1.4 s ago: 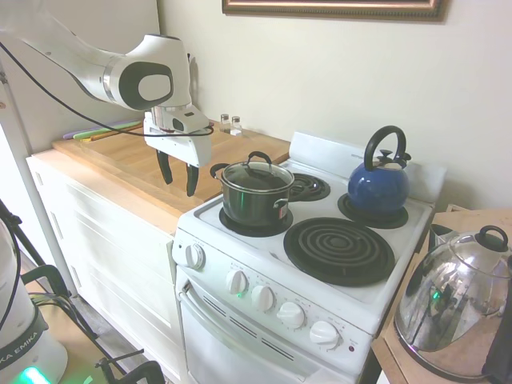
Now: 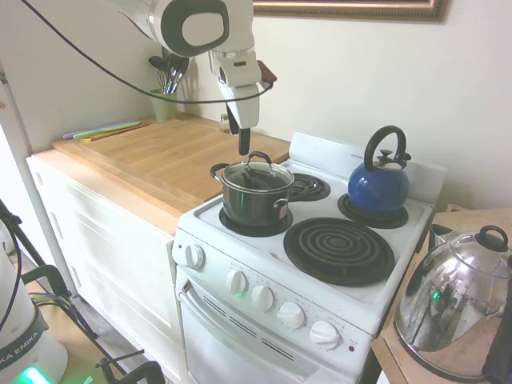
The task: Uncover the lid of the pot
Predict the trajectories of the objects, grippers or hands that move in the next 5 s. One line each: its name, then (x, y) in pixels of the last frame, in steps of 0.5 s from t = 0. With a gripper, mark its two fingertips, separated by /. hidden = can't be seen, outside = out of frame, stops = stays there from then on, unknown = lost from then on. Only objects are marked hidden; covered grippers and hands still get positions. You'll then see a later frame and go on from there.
glass pot lid with black handle: (258, 174) (258, 174) (258, 174) (258, 174) (260, 174) (260, 169) (253, 154) (221, 124) (171, 100) (177, 124) (183, 148)
gripper: (245, 150)/(237, 132) (257, 154)/(257, 142) (257, 163)/(257, 150) (259, 163)/(258, 154) (262, 164)/(262, 159) (262, 161)/(262, 160) (259, 142)/(259, 142) (214, 100)/(214, 100) (169, 86)/(169, 86) (180, 128)/(180, 128) (183, 148)/(183, 148)

